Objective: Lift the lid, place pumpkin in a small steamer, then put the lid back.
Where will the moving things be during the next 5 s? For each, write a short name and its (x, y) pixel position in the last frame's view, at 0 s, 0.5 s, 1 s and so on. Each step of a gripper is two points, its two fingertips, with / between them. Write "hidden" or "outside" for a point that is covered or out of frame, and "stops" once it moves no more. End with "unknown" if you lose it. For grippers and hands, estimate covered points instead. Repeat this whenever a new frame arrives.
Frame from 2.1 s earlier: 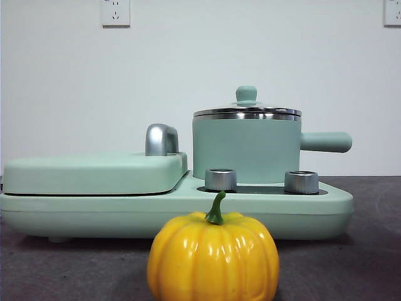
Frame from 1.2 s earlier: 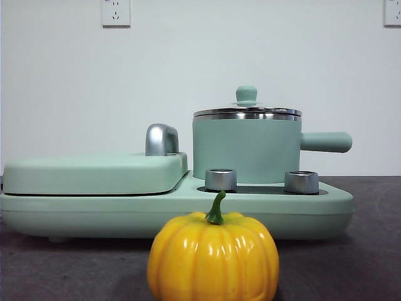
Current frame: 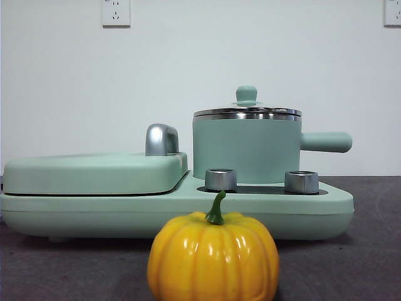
glass lid with green knob: (247, 107) (247, 107) (247, 107) (247, 107) (247, 107) (247, 107) (247, 107) (248, 107) (247, 97) (224, 65) (171, 31)
left gripper: outside outside (93, 2)/(135, 0) (146, 37)/(192, 5) (200, 66)/(249, 39) (226, 91)/(274, 77) (236, 100)/(270, 92) (239, 100)/(263, 97) (239, 87)/(260, 85) (216, 51)/(238, 49) (189, 27)/(211, 24)

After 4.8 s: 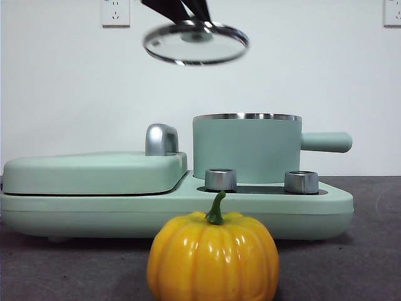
glass lid with green knob: (196, 41) (141, 18) (120, 13) (120, 13) (120, 13) (120, 13) (114, 14) (103, 17) stops
yellow toy pumpkin: (213, 257) (213, 257) (213, 257) (213, 257) (213, 257) (219, 249) (196, 108) (226, 72) (250, 111) (250, 132) (239, 140)
right gripper: outside (268, 23)/(333, 88) (185, 140)/(274, 169) (155, 226)/(252, 229) (150, 291)/(256, 270) (166, 296)/(265, 257) (153, 123)/(235, 126) (196, 80)/(249, 91) (224, 120)/(272, 124) (227, 143)/(273, 144) (215, 150)/(262, 151)

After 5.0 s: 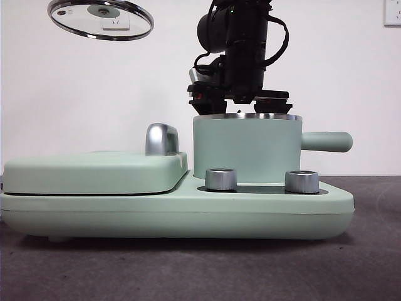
glass lid with green knob: (101, 18) (101, 18) (101, 18) (101, 18) (101, 18) (105, 17) (124, 12) (158, 12) (206, 37) (241, 77) (251, 101)
left gripper: outside outside outside outside outside outside outside outside (210, 33)/(231, 28) (235, 64)/(256, 61) (243, 91)/(264, 89)
right gripper: (215, 150)/(261, 151) (218, 150)/(264, 151) (217, 158)/(264, 158) (212, 157)/(269, 157) (211, 135)/(266, 138) (209, 77)/(259, 85) outside outside outside outside outside

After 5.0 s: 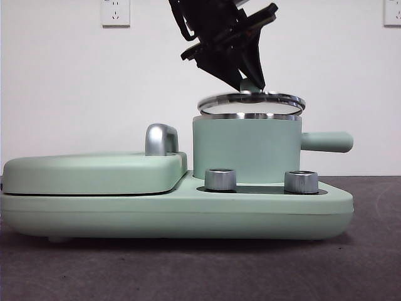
glass lid with green knob: (251, 102) (248, 104) (246, 105) (247, 104) (247, 104) (249, 107) (251, 109) (251, 109) (250, 110) (249, 109) (245, 108)
left gripper: (243, 92)/(264, 90) (240, 95)/(260, 92) (238, 97)/(259, 96) (240, 96)/(261, 95) (240, 96)/(261, 95) (241, 97)/(261, 96) (242, 98)/(262, 96) (241, 99)/(261, 97) (240, 99)/(260, 97) (238, 99)/(258, 97) (235, 97)/(255, 96)

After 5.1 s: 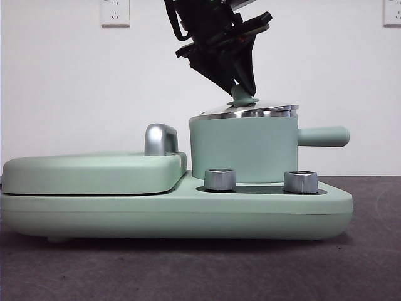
left gripper: (234, 97)/(254, 95) (235, 95)/(254, 93) (231, 97)/(251, 95) (232, 101)/(255, 98) (192, 48)/(240, 31) outside outside outside outside outside outside

